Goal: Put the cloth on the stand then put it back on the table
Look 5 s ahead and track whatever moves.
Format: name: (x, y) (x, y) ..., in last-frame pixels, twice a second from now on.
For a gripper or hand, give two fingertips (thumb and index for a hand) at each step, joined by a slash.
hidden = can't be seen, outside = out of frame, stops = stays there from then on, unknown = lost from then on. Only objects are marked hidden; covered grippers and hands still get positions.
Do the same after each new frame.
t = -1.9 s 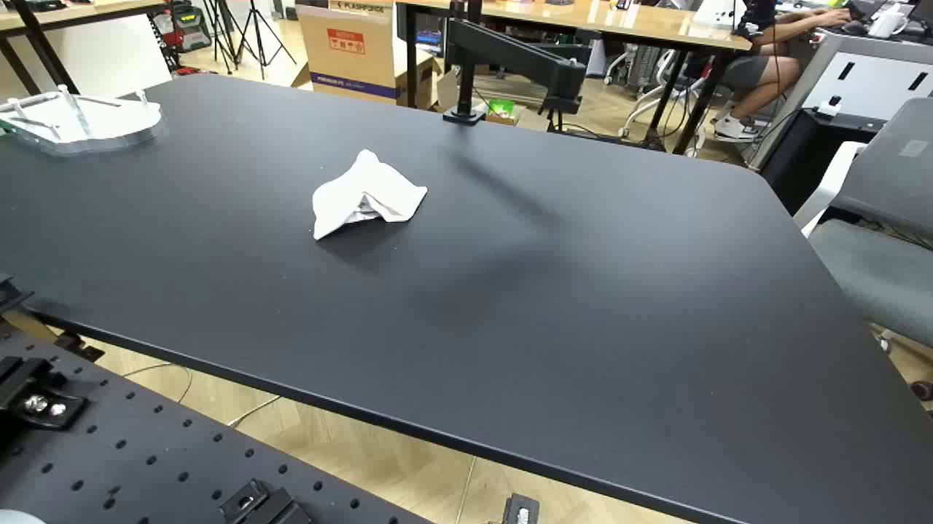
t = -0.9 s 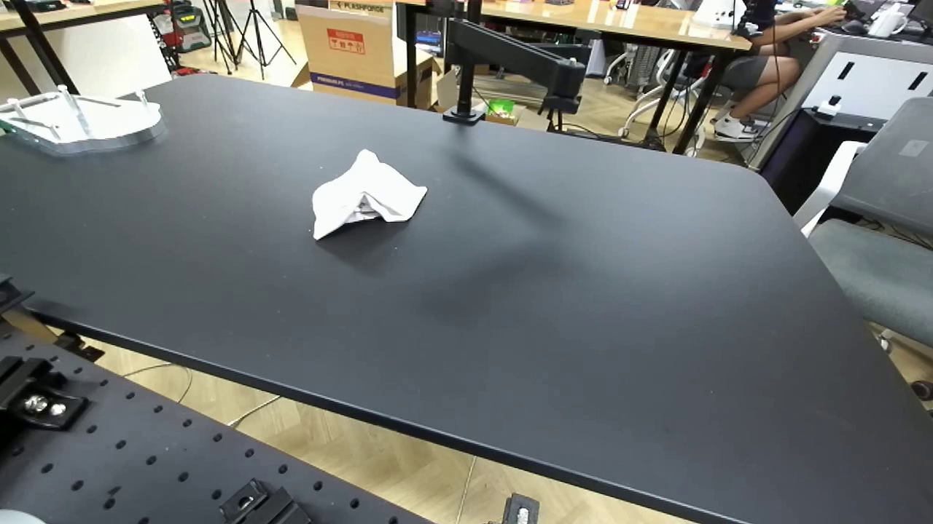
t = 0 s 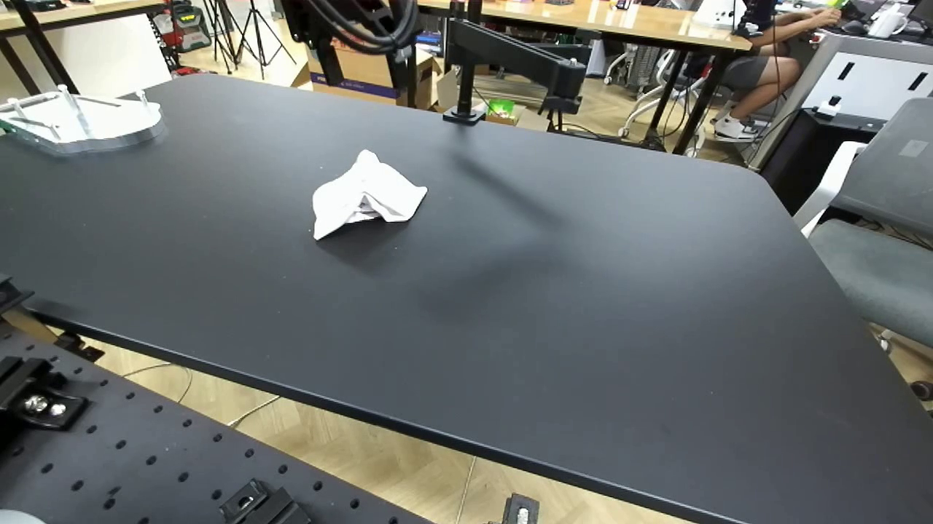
white cloth: (366, 195) (366, 195) (366, 195) (367, 196) (371, 196) (380, 176) (390, 127) (427, 43) (483, 20) (531, 19) (552, 31)
person's hand: (834, 12)/(841, 19) (835, 11)/(844, 18) (836, 11)/(846, 18) (835, 12)/(844, 19) (835, 12)/(844, 19) (835, 12)/(844, 19) (842, 14)/(852, 21) (856, 20)/(866, 31) stops
gripper: (400, 86)/(339, 83) (402, 107)/(342, 104) (383, 152)/(324, 147) (384, 185)/(325, 183) (381, 205)/(353, 204) (370, 194)/(366, 194) (380, 120)/(376, 120) outside outside outside (548, 3)/(543, 4)

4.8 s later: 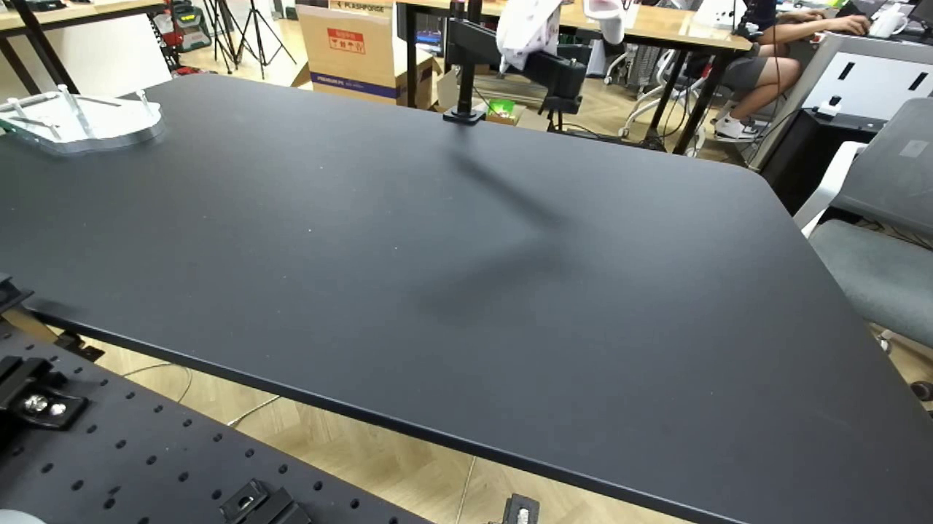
white cloth: (554, 20) (550, 46) (546, 62) (544, 68) (544, 67) (544, 67) (543, 68) (542, 69) (541, 70) (474, 48) (383, 85)
person's hand: (857, 20)/(867, 31) (857, 20)/(867, 31) (857, 20)/(867, 31) (857, 20)/(867, 31) (852, 10)/(862, 17) (840, 12)/(848, 19) stops
gripper: outside (543, 36)/(538, 35) (539, 62)/(535, 62) (562, 52)/(525, 48) outside outside (616, 9)/(520, 14) (589, 44)/(542, 46) (557, 43)/(551, 43) (485, 5)/(479, 5) (382, 38)/(377, 39)

